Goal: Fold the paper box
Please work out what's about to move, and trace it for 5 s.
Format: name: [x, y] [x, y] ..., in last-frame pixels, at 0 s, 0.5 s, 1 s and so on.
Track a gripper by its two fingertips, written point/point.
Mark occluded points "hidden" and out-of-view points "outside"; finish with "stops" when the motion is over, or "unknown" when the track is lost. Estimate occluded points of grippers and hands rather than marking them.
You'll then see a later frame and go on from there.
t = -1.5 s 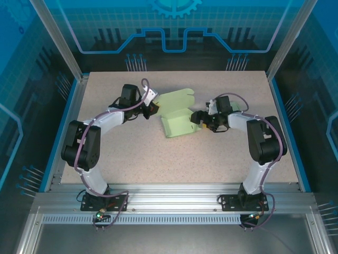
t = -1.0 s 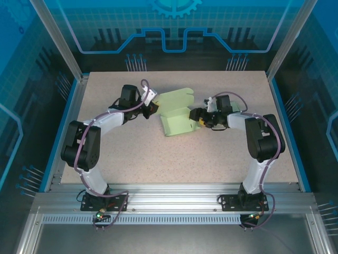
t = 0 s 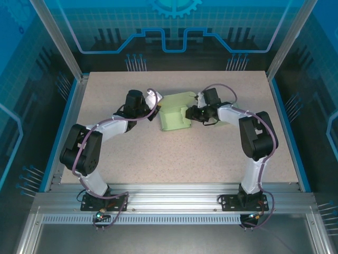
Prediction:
robot's left gripper: [160, 105]/[160, 105] [159, 107]/[159, 107] [159, 108]/[160, 108] [160, 107]/[160, 107] [161, 107]/[161, 107] [162, 106]/[162, 106] [163, 107]/[163, 107] [163, 107]/[163, 107] [163, 107]/[163, 107] [157, 100]/[163, 106] [152, 98]/[158, 103]
robot's right gripper: [186, 116]/[190, 117] [188, 118]/[192, 118] [191, 116]/[191, 116] [191, 116]/[191, 116] [190, 122]/[194, 120] [185, 123]/[195, 120] [186, 117]/[199, 114] [197, 105]/[208, 103] [190, 102]/[196, 101] [190, 103]/[190, 103] [190, 103]/[191, 102]

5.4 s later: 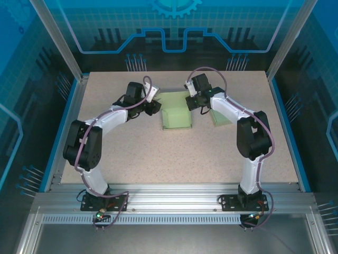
robot's left gripper: [154, 102]/[159, 105] [161, 107]/[161, 107] [162, 107]/[165, 106] [163, 109]/[164, 109] [164, 110]/[164, 110] [163, 110]/[163, 110] [161, 110]/[162, 110] [163, 112]/[163, 112] [163, 115]/[165, 115] [156, 128]/[170, 127] [149, 109]/[165, 107]
robot's right gripper: [190, 102]/[191, 102] [191, 102]/[191, 102] [189, 103]/[189, 103] [189, 108]/[189, 108] [188, 107]/[188, 107] [185, 103]/[186, 103] [181, 98]/[182, 98] [179, 94]/[180, 94] [187, 112]/[187, 112] [186, 116]/[186, 116] [185, 116]/[186, 116]

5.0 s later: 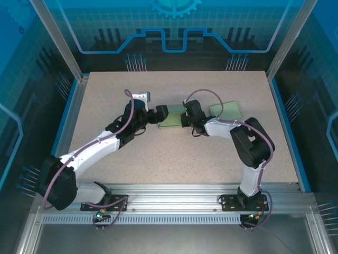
light green paper box: [172, 116] [171, 115] [170, 113] [170, 114] [170, 114] [169, 115] [168, 118] [166, 121] [164, 122] [162, 121] [160, 118]
robot's left gripper: [150, 110]/[165, 108] [167, 108]/[174, 107] [167, 112]/[172, 111] [167, 113]/[172, 112] [167, 113]/[172, 112] [156, 107]/[166, 105] [148, 116]/[155, 114] [150, 119]/[153, 118] [149, 118]/[151, 117] [150, 116]/[151, 115] [148, 113]/[149, 112]
robot's right gripper: [185, 116]/[186, 116] [184, 117]/[185, 117] [179, 122]/[187, 120] [178, 117]/[192, 114] [179, 113]/[188, 113] [177, 115]/[183, 115] [176, 120]/[181, 120] [176, 124]/[187, 125] [175, 117]/[183, 122] [171, 114]/[178, 119] [171, 113]/[175, 117]

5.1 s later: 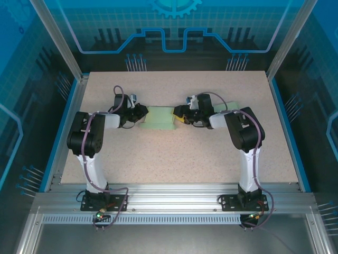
light green paper box: [159, 118] [159, 120] [164, 116] [167, 115] [171, 117] [175, 120] [176, 125] [174, 126] stops
robot's left gripper: [148, 112]/[149, 112] [150, 113]/[150, 112] [153, 116]/[153, 116] [148, 118]/[154, 112] [166, 121]/[177, 137] [162, 118]/[171, 131] [165, 126]/[168, 133] [163, 129]/[165, 136] [166, 126]/[168, 133] stops
robot's right gripper: [171, 113]/[175, 117] [167, 118]/[176, 123] [163, 121]/[170, 124] [167, 120]/[173, 123] [173, 120]/[177, 126] [174, 124]/[178, 131] [176, 122]/[182, 131] [194, 113]/[202, 119] [186, 121]/[198, 122] [184, 119]/[190, 119] [188, 118]/[195, 118]

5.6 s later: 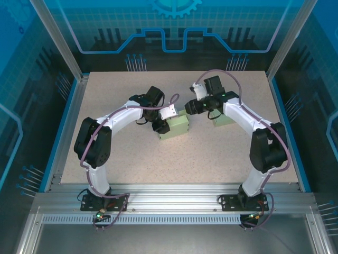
robot's left gripper: [165, 124]/[168, 131] [165, 124]/[168, 131] [165, 123]/[168, 130] [165, 123]/[168, 130] [165, 123]/[167, 130] [164, 123]/[167, 130] [163, 123]/[166, 129] [162, 122]/[165, 129] [162, 121]/[164, 128] [159, 118]/[164, 130] [154, 113]/[163, 128]
robot's right gripper: [186, 109]/[193, 107] [183, 111]/[188, 108] [186, 116]/[191, 114] [185, 109]/[190, 107] [185, 112]/[190, 110] [188, 112]/[189, 112] [187, 113]/[187, 113] [186, 114]/[186, 114] [186, 115]/[186, 115] [184, 118]/[184, 118] [184, 120]/[184, 120]

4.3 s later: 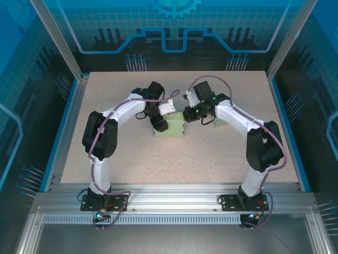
light green paper box: [169, 125] [167, 126] [167, 131] stops
robot's left gripper: [160, 118]/[165, 129] [156, 117]/[162, 130] [152, 105]/[163, 120] [143, 117]/[150, 123] [144, 128]/[150, 133] [143, 127]/[149, 131] [147, 125]/[149, 126] [150, 126]/[154, 127] [146, 129]/[151, 130] [149, 131]/[150, 131] [152, 133]/[154, 133]

